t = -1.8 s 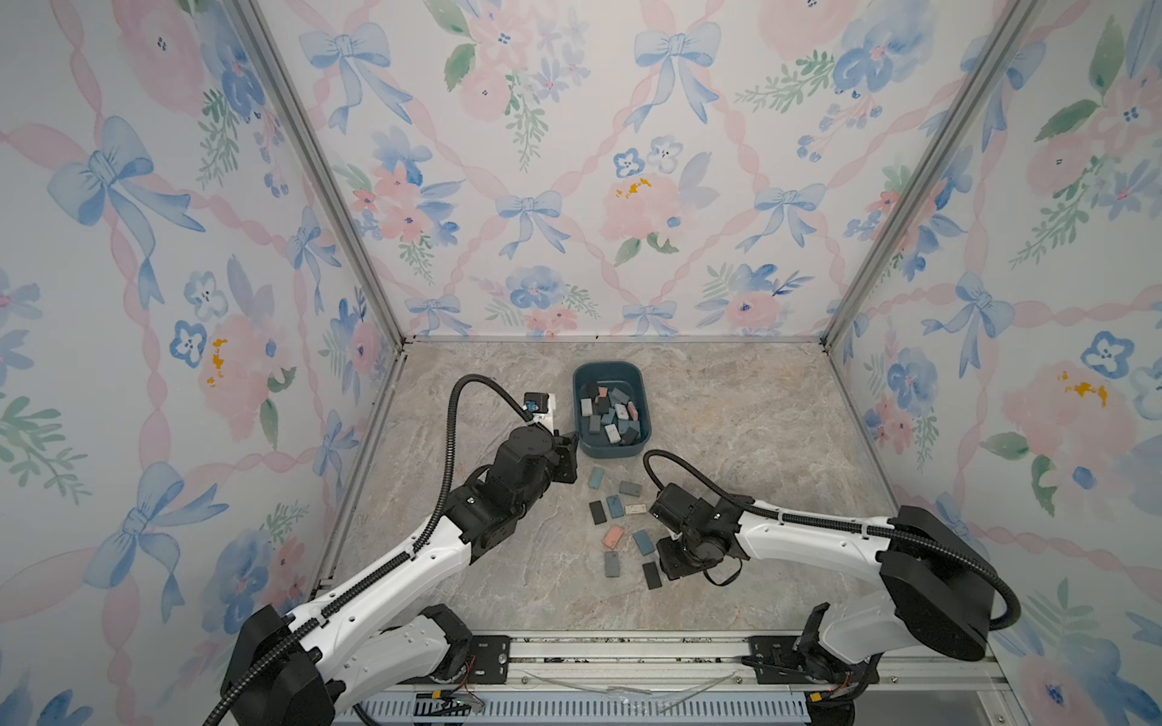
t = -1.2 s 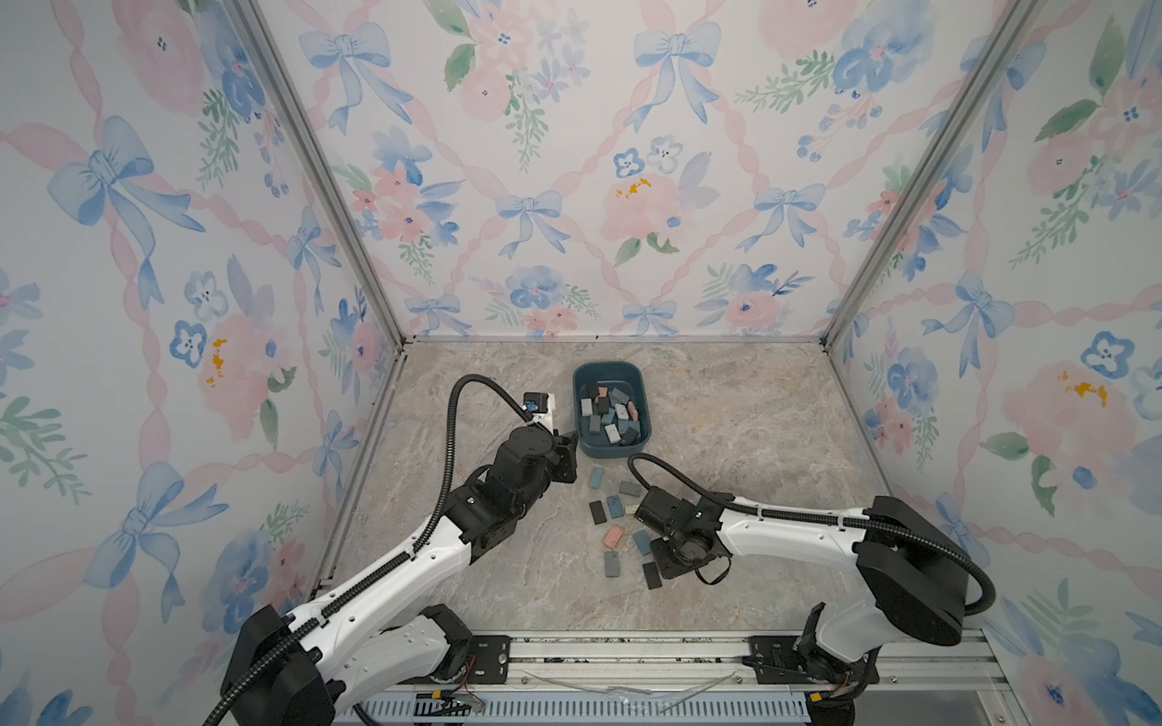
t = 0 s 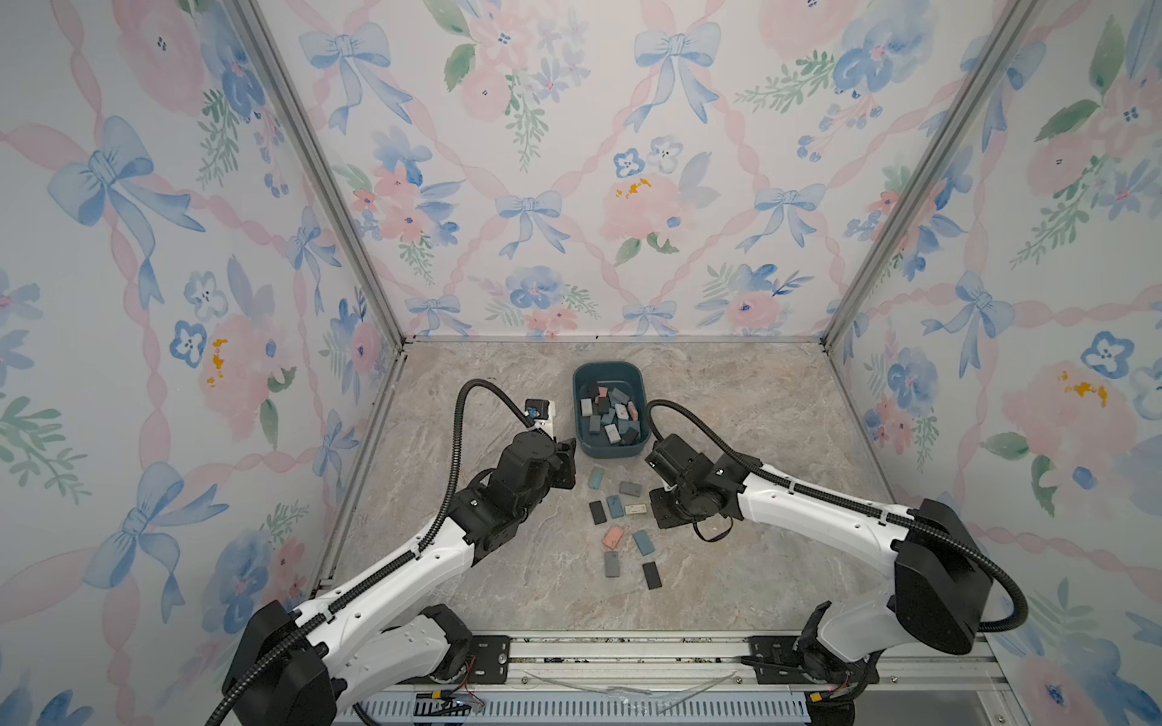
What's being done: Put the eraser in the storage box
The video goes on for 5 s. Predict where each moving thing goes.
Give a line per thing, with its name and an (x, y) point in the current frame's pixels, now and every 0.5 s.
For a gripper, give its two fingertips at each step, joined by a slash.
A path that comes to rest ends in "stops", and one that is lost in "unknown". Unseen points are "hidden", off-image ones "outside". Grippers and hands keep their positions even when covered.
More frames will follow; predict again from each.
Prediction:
dark charcoal eraser: (666, 515) (646, 457) (626, 430) (614, 414) stops
robot's left gripper: (558, 441)/(575, 442) (560, 445)/(576, 447) (558, 447)/(574, 448) (556, 446)/(572, 447) (555, 445)/(571, 446) (554, 445)/(571, 446) (555, 446)/(571, 447) (555, 446)/(571, 446) (555, 446)/(571, 447) (564, 448)/(581, 449) (580, 457)/(598, 460)
robot's right gripper: (659, 512)/(669, 510) (638, 457)/(647, 455) (619, 436)/(628, 433) (608, 417)/(616, 415) (605, 421)/(613, 418) (611, 426)/(618, 424) (613, 432)/(622, 430) (609, 430)/(624, 426) (611, 416)/(627, 412) (639, 403)/(657, 400) (667, 408)/(686, 406)

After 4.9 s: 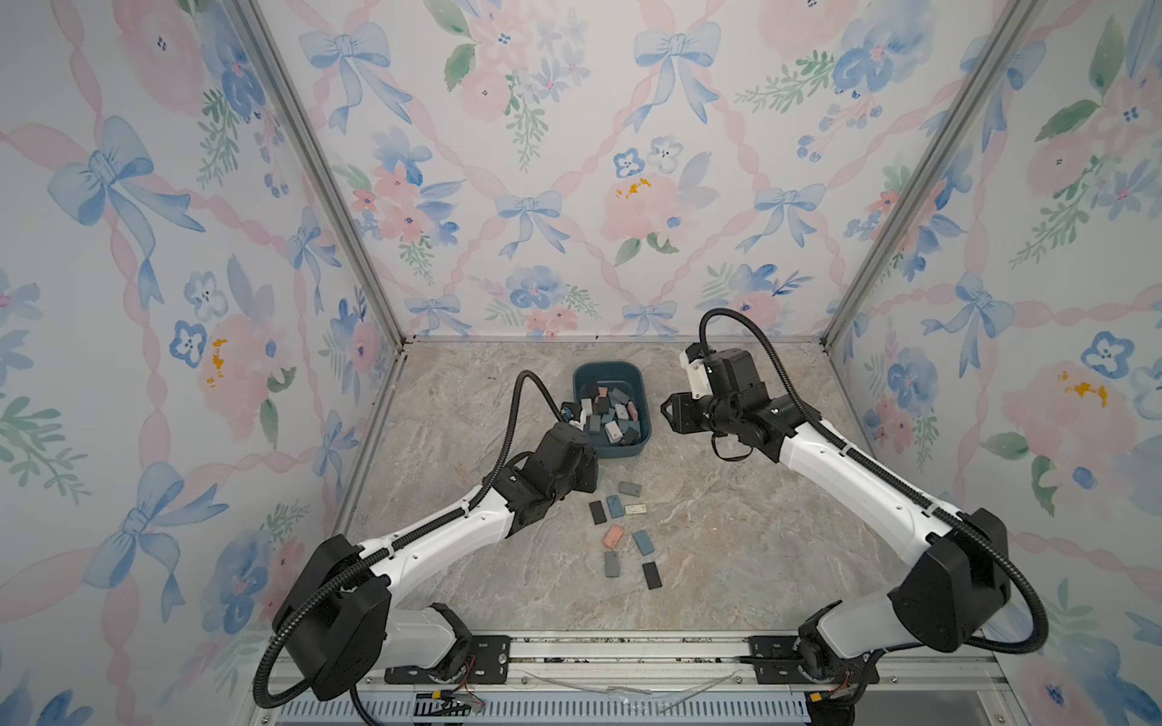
robot's left gripper: (579, 455)/(597, 458) (576, 469)/(598, 473) (582, 476)/(604, 481) (585, 477)/(605, 482) (589, 481)/(605, 484) (589, 482)/(603, 485) (592, 482)/(599, 484) (593, 479)/(599, 480) (590, 475)/(596, 477) (587, 463)/(595, 464) (598, 424)/(604, 425)
robot's right gripper: (663, 408)/(681, 406) (679, 417)/(698, 417) stops

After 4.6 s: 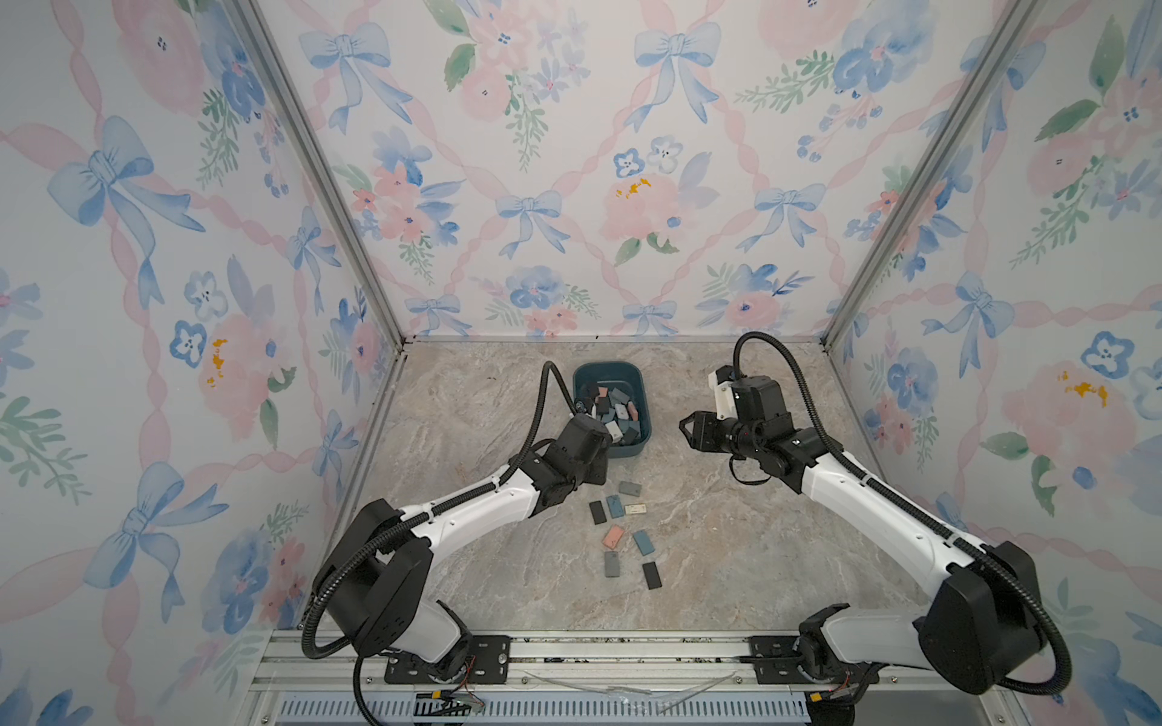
robot's left gripper: (589, 453)/(596, 454) (602, 418)/(609, 419) (624, 397)/(630, 397) (626, 397)/(632, 397) (625, 393)/(630, 392) (628, 392)/(633, 391) (627, 394)/(635, 391) (627, 395)/(638, 391) (622, 391)/(634, 386) (611, 369)/(622, 366) (600, 381)/(614, 380)
robot's right gripper: (681, 425)/(700, 426) (686, 421)/(705, 423) (702, 418)/(721, 420) (718, 426)/(737, 430) (730, 428)/(749, 434) (733, 429)/(753, 435) (733, 429)/(753, 435) (734, 429)/(754, 434) (732, 431)/(752, 436) (710, 439)/(730, 444) (681, 468)/(701, 470)

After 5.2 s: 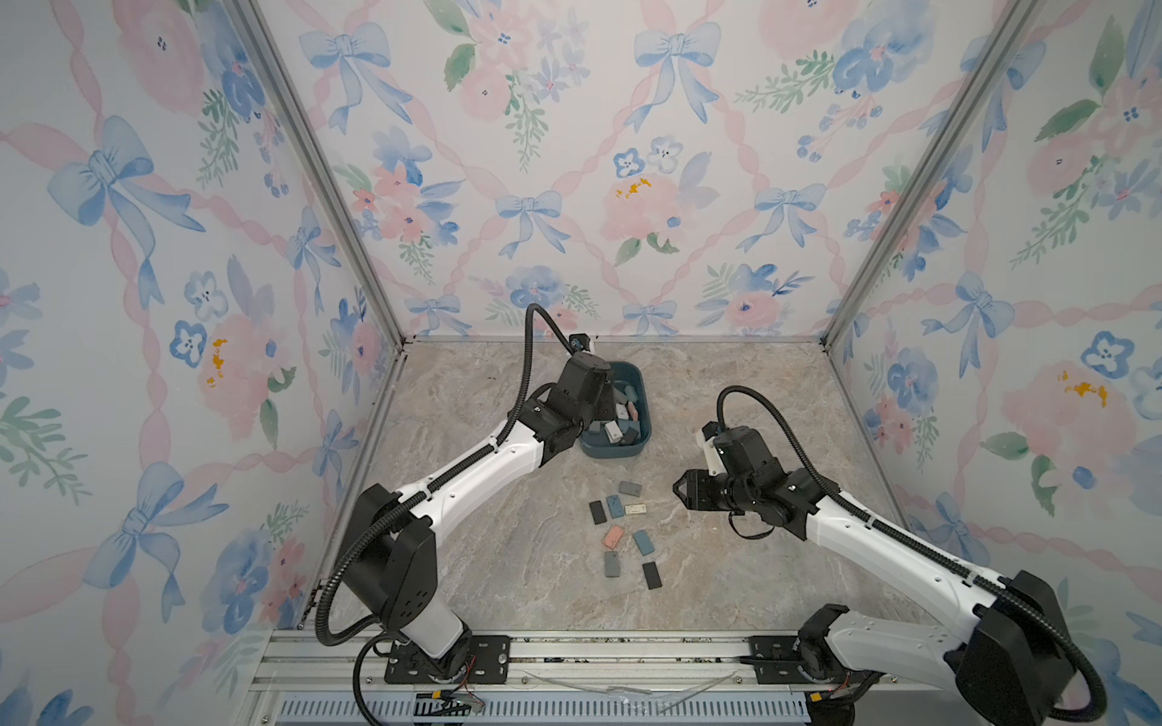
robot's left gripper: (593, 389)/(607, 389) (581, 411)/(594, 411) (575, 418)/(588, 418) (573, 422)/(586, 422) (573, 423)/(586, 423) (573, 423)/(585, 423) stops
robot's right gripper: (674, 489)/(694, 490) (653, 540)/(674, 536) (648, 568)/(673, 561) (647, 578)/(672, 570) (645, 581)/(669, 573) (645, 584)/(668, 575) (648, 584)/(665, 576) (652, 582)/(662, 577) (656, 575)/(665, 571) (649, 531)/(660, 527) (638, 461)/(649, 458)

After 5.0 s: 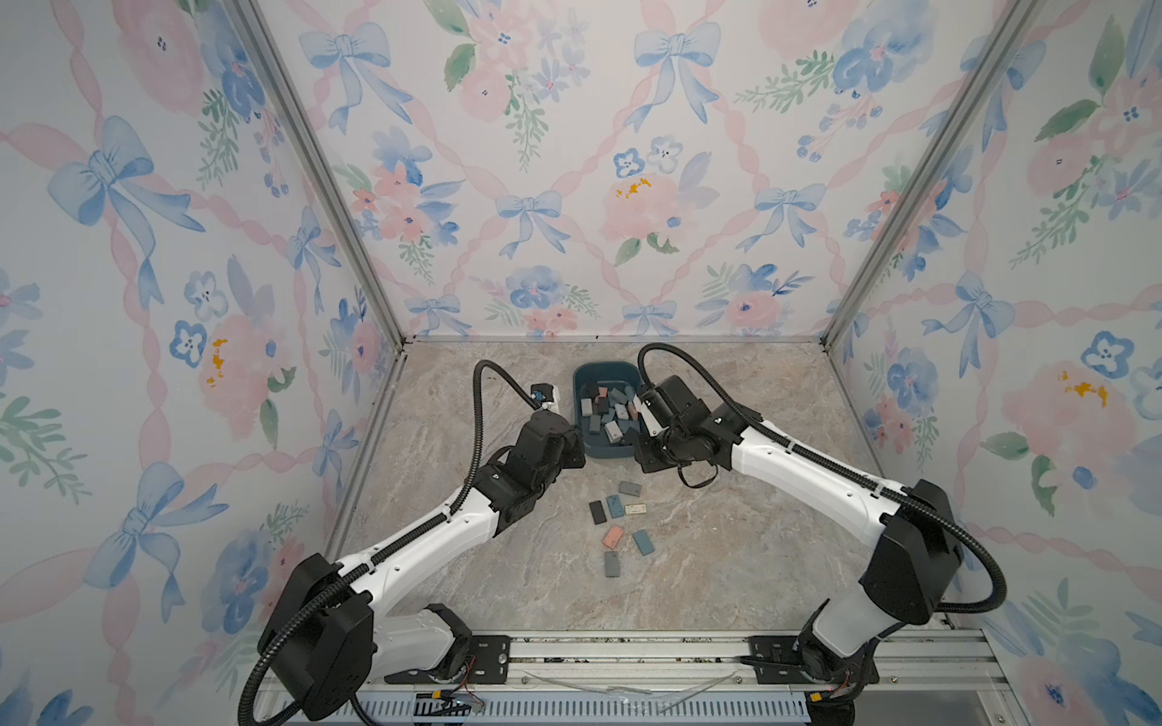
robot's left gripper: (566, 429)/(578, 428) (564, 430)/(576, 429) (562, 428)/(574, 427) (560, 429)/(571, 428) (557, 430)/(569, 429) (555, 433)/(567, 432) (556, 436)/(568, 434) (575, 462)/(588, 461) (598, 503)/(618, 506) (600, 547)/(629, 554) (598, 562)/(625, 568)
robot's right gripper: (637, 456)/(648, 453) (600, 406)/(611, 404) (582, 399)/(592, 398) (584, 401)/(594, 401) (584, 401)/(594, 401) (591, 405)/(601, 405) (607, 388)/(620, 387) (644, 403)/(658, 403) (671, 411)/(686, 411) (679, 415)/(694, 415) (681, 419)/(696, 419)

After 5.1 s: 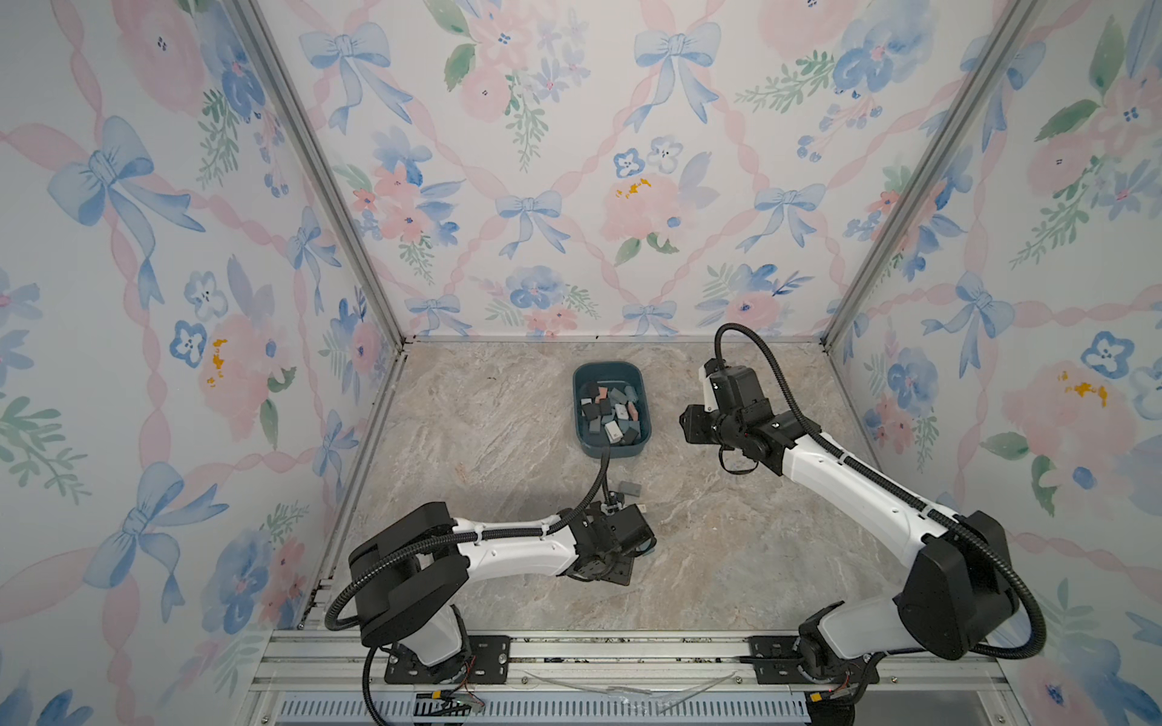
robot's left gripper: (599, 562)/(625, 568) (600, 564)/(620, 568) (601, 566)/(611, 569) (599, 565)/(609, 567) (600, 528)/(611, 529) (607, 444)/(619, 445) (624, 417)/(634, 417) (631, 424)/(642, 424) (626, 420)/(643, 420) (604, 385)/(622, 384) (575, 403)/(594, 403)
robot's right gripper: (681, 419)/(696, 420) (682, 422)/(698, 422) (684, 423)/(700, 423) (686, 422)/(701, 423) (687, 422)/(702, 423) (687, 423)/(702, 424) (695, 424)/(710, 426) (696, 424)/(711, 427) (696, 424)/(712, 427) (671, 468)/(688, 465) (644, 529)/(663, 520)

